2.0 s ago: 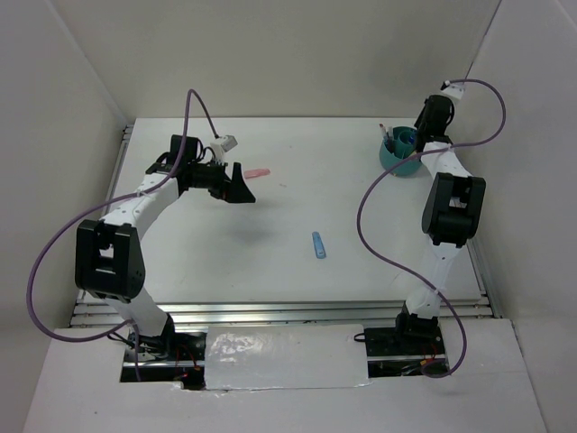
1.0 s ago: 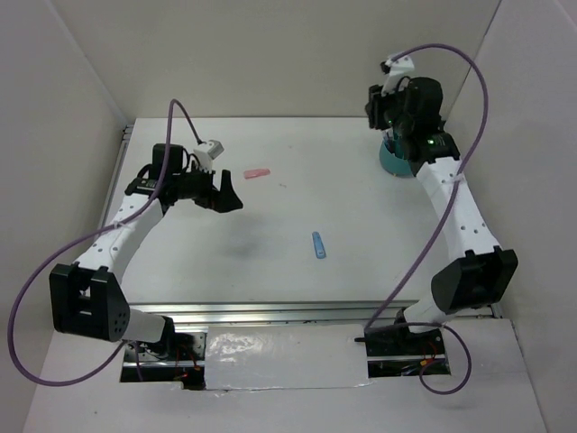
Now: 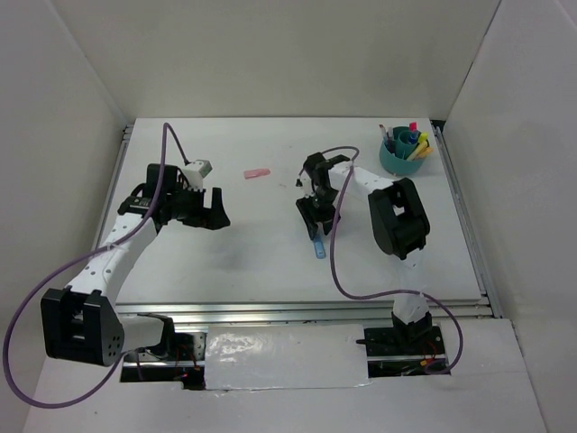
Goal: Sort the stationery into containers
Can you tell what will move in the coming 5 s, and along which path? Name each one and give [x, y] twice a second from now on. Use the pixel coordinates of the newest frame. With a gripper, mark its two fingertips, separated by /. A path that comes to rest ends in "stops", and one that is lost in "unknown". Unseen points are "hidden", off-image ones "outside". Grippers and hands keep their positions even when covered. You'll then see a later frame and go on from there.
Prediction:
blue translucent stationery piece: [318, 244] [318, 244] [318, 239] [358, 144] [397, 110] [399, 109] [398, 117] [398, 128] hidden hidden hidden
robot's left gripper: [205, 217]/[229, 222] [207, 218]/[230, 222] [207, 218]/[230, 222] [210, 202]/[233, 207] [214, 194]/[236, 199] [216, 197]/[237, 201] [215, 196]/[237, 200] [212, 193]/[235, 197] [223, 164]/[239, 179] [238, 165]/[249, 178] [249, 169]/[254, 177]
robot's right gripper: [312, 239]/[324, 234] [313, 241]/[322, 237] [314, 240]/[318, 238] [339, 135]/[344, 133] [397, 96]/[403, 97] [401, 97]/[407, 98] [401, 105]/[407, 105] [401, 107]/[407, 107] [390, 110]/[407, 111] [387, 91]/[402, 95] [382, 112]/[392, 116]

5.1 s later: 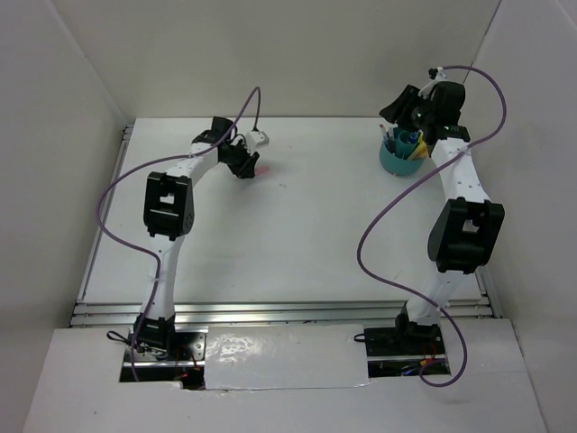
pink translucent stationery piece: [257, 171] [255, 152] [268, 150] [269, 156] [271, 159] [304, 153] [364, 134] [395, 125] [396, 127] [392, 135] [391, 137]
robot's left gripper: [250, 171]/[253, 176] [247, 160]/[253, 164] [260, 157]/[266, 163] [260, 161]/[266, 166] [263, 163]/[269, 169] [260, 162]/[280, 179] [258, 166]/[278, 182] [259, 169]/[279, 184] [260, 170]/[279, 185] [259, 171]/[279, 185] [215, 152]/[238, 161]
robot's right gripper: [381, 112]/[390, 117] [331, 117]/[345, 120] [280, 134]/[291, 138] [273, 149]/[281, 153] [273, 154]/[276, 156] [304, 135]/[306, 136] [393, 92]/[396, 92] [396, 114]/[398, 113] [398, 114]/[401, 114] [393, 117]/[406, 116] [387, 97]/[411, 94]

